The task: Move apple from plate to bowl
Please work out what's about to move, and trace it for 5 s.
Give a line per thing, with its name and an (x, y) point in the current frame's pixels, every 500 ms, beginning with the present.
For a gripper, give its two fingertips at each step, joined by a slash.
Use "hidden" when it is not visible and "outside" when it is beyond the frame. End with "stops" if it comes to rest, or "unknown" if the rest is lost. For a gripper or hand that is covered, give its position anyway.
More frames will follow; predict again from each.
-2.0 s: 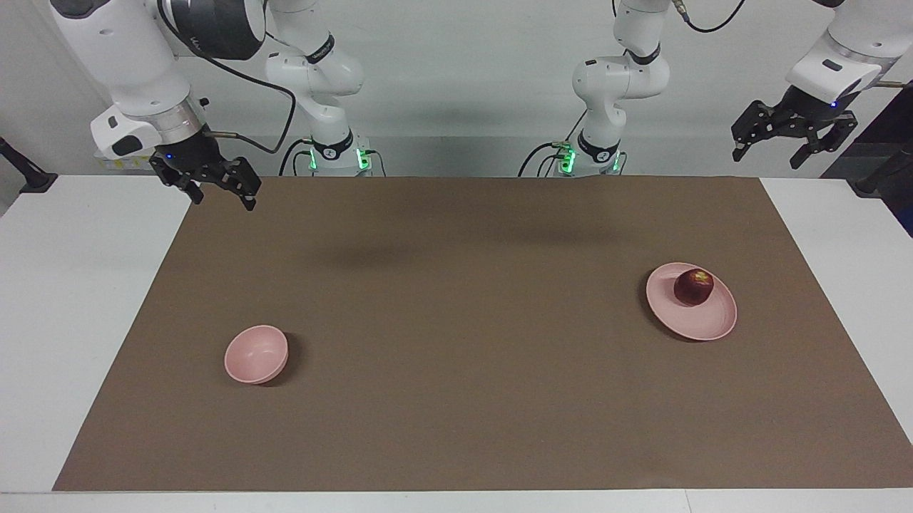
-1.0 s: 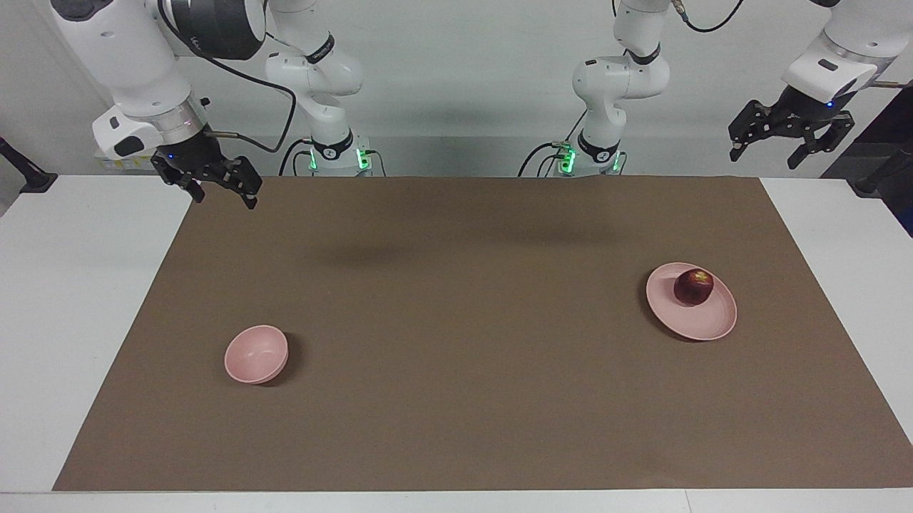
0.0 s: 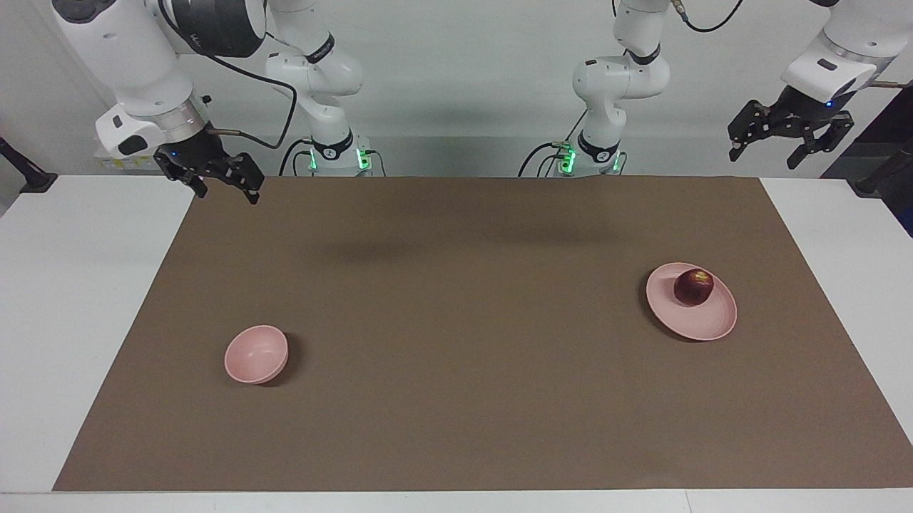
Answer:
robot's left gripper: (736, 158)/(790, 164) (737, 157)/(791, 164) (737, 157)/(791, 164) (737, 157)/(791, 164) (737, 157)/(791, 164) (732, 166)/(785, 172) (714, 227)/(763, 232) (690, 255)/(733, 259) (676, 282)/(716, 286) (680, 286)/(712, 289) (686, 289)/(719, 292)
robot's right gripper: (206, 194)/(254, 200) (206, 194)/(254, 200) (206, 194)/(254, 200) (211, 193)/(259, 198) (223, 192)/(268, 199) (234, 190)/(276, 199) (269, 193)/(302, 209) (328, 211)/(351, 236) (380, 234)/(392, 267) (435, 236)/(444, 271) (445, 236)/(452, 272)

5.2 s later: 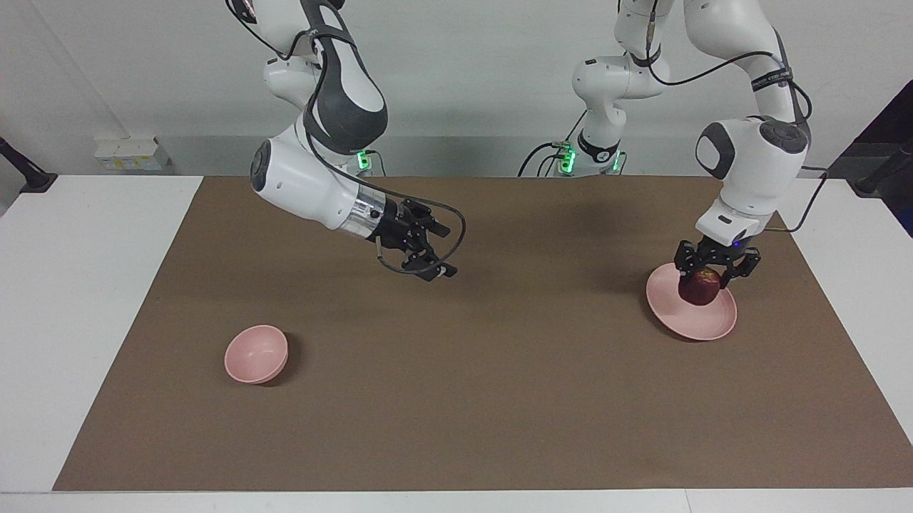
red apple: (699, 286) (632, 279) (569, 276) (515, 264) (504, 263) (496, 264) (492, 261) (492, 261) (485, 264) (465, 275) (406, 304)
robot's left gripper: (684, 283)/(719, 287) (624, 274)/(654, 278) (560, 270)/(585, 276) (507, 256)/(530, 265) (498, 253)/(521, 264) (487, 256)/(510, 266) (481, 255)/(505, 265) (481, 255)/(505, 265) (479, 246)/(508, 259) (532, 240)/(565, 250) (615, 257)/(657, 259)
robot's right gripper: (448, 235)/(454, 271) (458, 229)/(463, 266) (457, 233)/(461, 270) (472, 248)/(472, 284) (470, 257)/(472, 292) (479, 253)/(487, 285) (492, 252)/(500, 277) (492, 253)/(500, 277) (492, 253)/(500, 278) (463, 268)/(474, 292) (391, 303)/(409, 323)

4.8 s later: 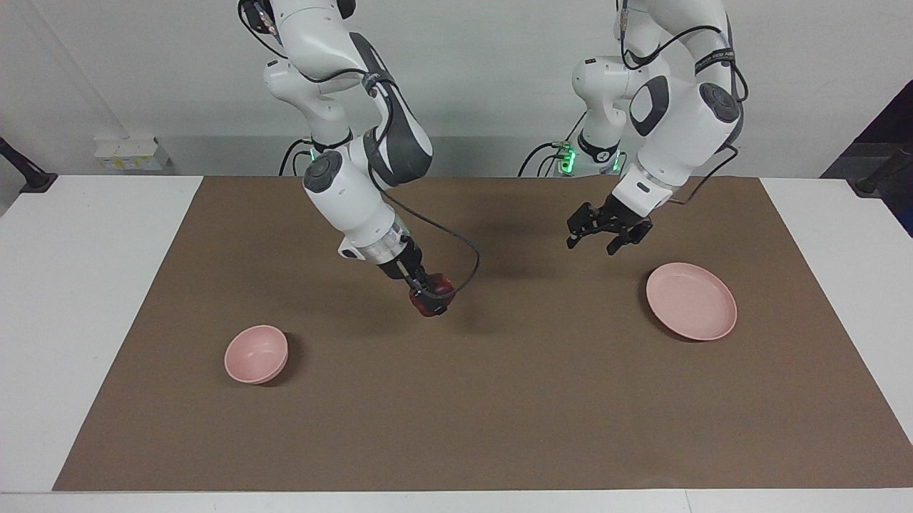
red apple: (432, 295) (377, 315) (317, 336) (258, 358) (253, 358) (255, 355) (262, 357) stops
robot's left gripper: (570, 247)/(607, 253) (662, 257)/(707, 260) (723, 187)/(777, 193) (724, 170)/(779, 176) stops
robot's right gripper: (430, 288)/(442, 311) (367, 311)/(390, 329) (313, 330)/(343, 346) (246, 358)/(278, 370) (246, 352)/(276, 364) (247, 349)/(277, 361) (238, 341)/(275, 357) (238, 312)/(277, 327) (225, 269)/(271, 277) (223, 207)/(271, 213) (213, 185)/(262, 192)

